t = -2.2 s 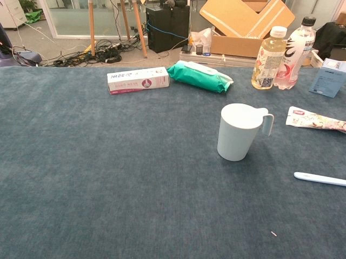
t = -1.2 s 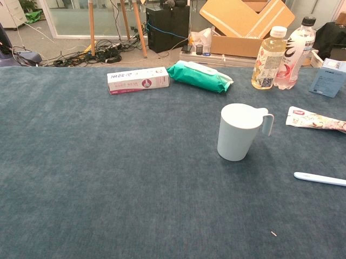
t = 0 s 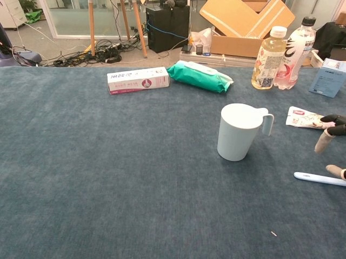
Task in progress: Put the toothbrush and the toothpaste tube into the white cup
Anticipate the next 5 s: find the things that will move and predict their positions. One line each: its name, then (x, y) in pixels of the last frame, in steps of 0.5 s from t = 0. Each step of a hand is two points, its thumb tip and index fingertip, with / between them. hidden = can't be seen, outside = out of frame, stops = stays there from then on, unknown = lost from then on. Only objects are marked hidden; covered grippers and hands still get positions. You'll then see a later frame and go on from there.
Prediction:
light blue toothbrush: (333, 181) (333, 181) (333, 181) (333, 181) (333, 181) (334, 182) (334, 182) (332, 182) (334, 175) (338, 160) (344, 140)
right five-fingered robot hand: (327, 168)/(317, 152) (321, 176)/(315, 167) (322, 179)/(316, 171) (319, 183)/(315, 174) (317, 184)/(314, 175) (317, 185)/(314, 178) (316, 184)/(314, 178) (315, 184)/(313, 177) (316, 175)/(314, 167) (323, 157)/(320, 149) (333, 138)/(329, 129)

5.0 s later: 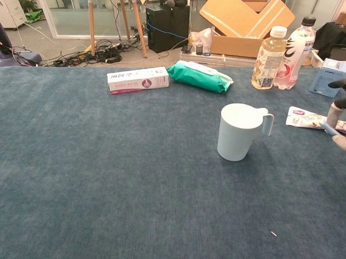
light blue toothbrush: (344, 140) (333, 82) (277, 57) (232, 62) (214, 75) (214, 91) (223, 101) (231, 109) stops
right five-fingered robot hand: (333, 138)/(329, 129) (327, 74)/(318, 69) (269, 46)/(262, 42) (223, 51)/(217, 47) (206, 65)/(201, 61) (205, 79)/(200, 75) (224, 78)/(219, 51) (260, 75)/(254, 28) (332, 77)/(327, 44) (341, 107)/(338, 88) (330, 111)/(328, 95)

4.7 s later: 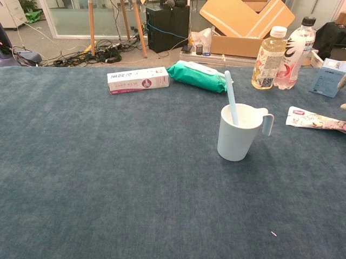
floral toothpaste tube: (321, 121) (321, 121) (321, 121) (321, 122) (323, 124) (321, 120) (320, 104) (319, 96) (321, 85) (322, 52) (288, 32)
right five-fingered robot hand: (341, 107)/(338, 88) (323, 113)/(322, 100) (313, 120)/(312, 108) (308, 125)/(307, 112) (309, 125)/(309, 112) (307, 119)/(307, 106) (315, 95)/(319, 82) (323, 80)/(327, 69) (328, 67)/(332, 56) (336, 24)/(338, 13) (304, 0)/(303, 0)

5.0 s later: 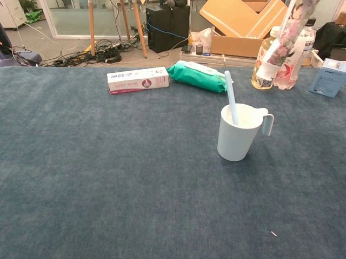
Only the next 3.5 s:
light blue toothbrush: (233, 108) (233, 108) (233, 108) (236, 108) (241, 109) (243, 109) stops
floral toothpaste tube: (288, 32) (263, 52) (252, 72) (242, 95) (236, 107) stops
right five-fingered robot hand: (304, 0)/(303, 0) (269, 25)/(271, 15) (256, 50)/(258, 40) (241, 77)/(243, 66) (234, 91)/(235, 80) (233, 94)/(231, 76) (241, 79)/(230, 50) (309, 43)/(316, 0)

